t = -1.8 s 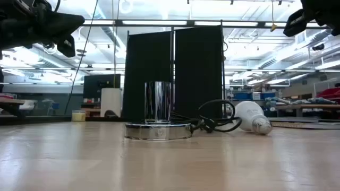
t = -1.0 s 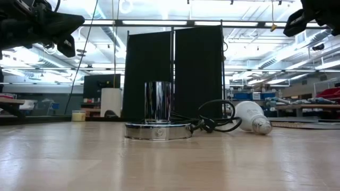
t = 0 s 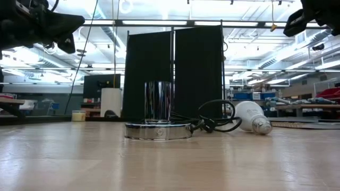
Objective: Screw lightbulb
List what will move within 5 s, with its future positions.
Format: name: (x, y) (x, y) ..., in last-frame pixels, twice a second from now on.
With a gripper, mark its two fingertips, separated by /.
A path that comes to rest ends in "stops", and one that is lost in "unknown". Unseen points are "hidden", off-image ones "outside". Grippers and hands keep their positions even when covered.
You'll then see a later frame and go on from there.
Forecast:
white light bulb: (253, 117) (253, 117) (253, 117) (253, 117) (253, 117) (253, 117) (253, 117) (248, 117) (238, 117) (222, 116) (207, 116)
chrome lamp base with black cord: (158, 114) (158, 114) (158, 114) (158, 114) (158, 114) (158, 114) (158, 114) (159, 114) (156, 114) (151, 114) (145, 114)
robot's left gripper: (87, 25)/(86, 24) (87, 24)/(86, 24) outside (81, 2)/(80, 1) (104, 28)/(104, 27) (146, 34)/(146, 31) (184, 55)/(186, 52) (210, 83)/(214, 78) (210, 88)/(218, 80) (189, 112)/(200, 105) (192, 109)/(203, 102)
robot's right gripper: outside outside outside outside (277, 18)/(275, 20) (274, 60)/(272, 63) (280, 94)/(278, 96) (272, 114)/(272, 116) (231, 118)/(231, 118) (207, 117)/(207, 117) (199, 111)/(199, 112)

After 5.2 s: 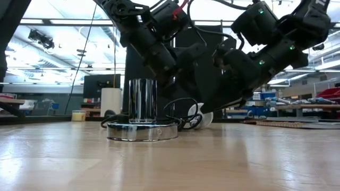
white light bulb: (200, 116) (199, 116) (198, 116) (198, 116) (198, 116) (193, 116) (192, 116) stops
robot's left gripper: (190, 110)/(201, 104) (187, 109)/(203, 102) (185, 111)/(199, 105) (196, 97)/(199, 102) (180, 108)/(178, 116) (187, 105)/(177, 116) (187, 106)/(178, 117) (183, 108)/(177, 118) (178, 112)/(173, 120) (181, 94)/(179, 100) (180, 84)/(178, 88)
robot's right gripper: (203, 110)/(203, 111) (210, 117)/(211, 117) (209, 112)/(209, 112) (223, 127)/(223, 127) (206, 112)/(207, 112) (209, 117)/(209, 117) (206, 114)/(206, 114) (204, 112)/(204, 113) (200, 108)/(200, 108) (211, 94)/(211, 94) (225, 97)/(225, 97)

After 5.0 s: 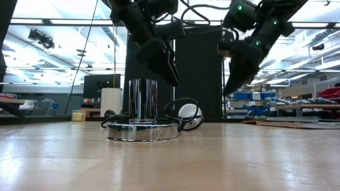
white light bulb: (190, 116) (190, 116) (190, 116) (191, 116) (175, 115) (181, 116) (194, 116) (210, 116) (203, 116) (190, 116) (183, 116)
robot's left gripper: (180, 84)/(178, 88) (164, 69)/(161, 69) (161, 75)/(163, 78) (160, 99)/(161, 102) (164, 101)/(161, 106) (170, 93)/(168, 99) (169, 96)/(168, 101) (167, 98)/(167, 102) (167, 98)/(167, 103) (164, 101)/(164, 105) (168, 98)/(169, 102)
robot's right gripper: (225, 97)/(225, 97) (227, 73)/(227, 73) (209, 83)/(209, 84) (205, 117)/(205, 117) (186, 114)/(186, 114) (195, 119)/(195, 120) (212, 121)/(212, 121) (231, 125)/(231, 124) (229, 120)/(229, 119) (204, 115)/(204, 115) (209, 120)/(209, 120)

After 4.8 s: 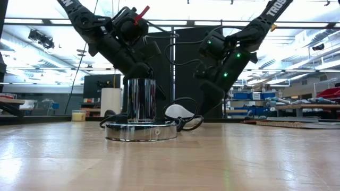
white light bulb: (182, 116) (186, 116) (190, 116) (192, 116) (192, 116) (193, 116) (193, 115) (194, 114) (184, 104) (176, 81) (170, 45)
robot's left gripper: (167, 98)/(167, 102) (173, 105)/(174, 111) (174, 106)/(173, 112) (184, 104)/(186, 109) (189, 106)/(191, 110) (194, 118)/(197, 124) (196, 117)/(202, 121) (197, 125)/(202, 128) (192, 111)/(196, 114) (184, 91)/(186, 91) (188, 60)/(185, 47)
robot's right gripper: (200, 115)/(201, 115) (226, 127)/(226, 127) (203, 118)/(203, 118) (197, 114)/(197, 114) (203, 118)/(203, 118) (204, 121)/(204, 121) (203, 120)/(203, 121) (206, 122)/(206, 122) (217, 94)/(217, 95) (221, 83)/(221, 84) (227, 71)/(226, 71)

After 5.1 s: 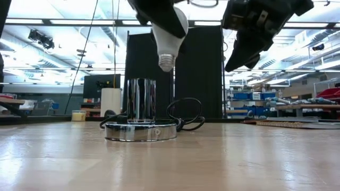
white light bulb: (169, 37) (154, 48) (144, 55) (140, 55) (140, 55) (140, 55) (140, 55) (142, 56) (145, 56) (151, 58) (161, 63)
chrome lamp base with black cord: (141, 114) (141, 114) (141, 114) (140, 114) (140, 114) (140, 114) (140, 114) (142, 114) (145, 114) (152, 113) (163, 113)
robot's left gripper: (187, 57)/(185, 43) (169, 66)/(165, 60) (166, 79)/(163, 75) (162, 69)/(159, 58) (170, 49)/(168, 34) outside (114, 40)/(113, 26) (129, 76)/(132, 66) (131, 103)/(133, 101) (146, 121)/(151, 122) (158, 114)/(163, 114)
robot's right gripper: (227, 68)/(226, 69) (228, 54)/(227, 55) (227, 50)/(227, 51) (226, 51)/(226, 52) (224, 51)/(224, 52) (225, 52)/(225, 53) (224, 50)/(224, 50) (216, 28)/(216, 29) (210, 1)/(210, 2) (209, 12)/(209, 13) (216, 23)/(216, 24)

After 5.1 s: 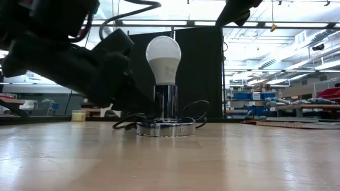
white light bulb: (164, 65) (180, 67) (188, 68) (192, 69) (196, 70) (197, 70) (201, 71) (208, 72) (211, 72) stops
chrome lamp base with black cord: (166, 114) (181, 114) (190, 114) (194, 114) (197, 114) (198, 114) (203, 114) (209, 114) (213, 114) stops
robot's left gripper: (160, 114)/(164, 114) (170, 113)/(173, 113) (183, 105)/(187, 105) (182, 107)/(186, 107) (184, 106)/(188, 106) (181, 99)/(188, 99) (191, 107)/(198, 109) (204, 111)/(212, 112) (207, 108)/(216, 109) (212, 102)/(223, 103) (213, 102)/(221, 102)
robot's right gripper: (218, 25)/(218, 26) (223, 29)/(222, 30) (227, 29)/(226, 31) (225, 19)/(215, 28) (215, 25)/(202, 35) (224, 29)/(209, 37) (225, 34)/(211, 42) (223, 35)/(206, 43) (217, 47)/(198, 55) (215, 46)/(198, 55) (212, 45)/(196, 54)

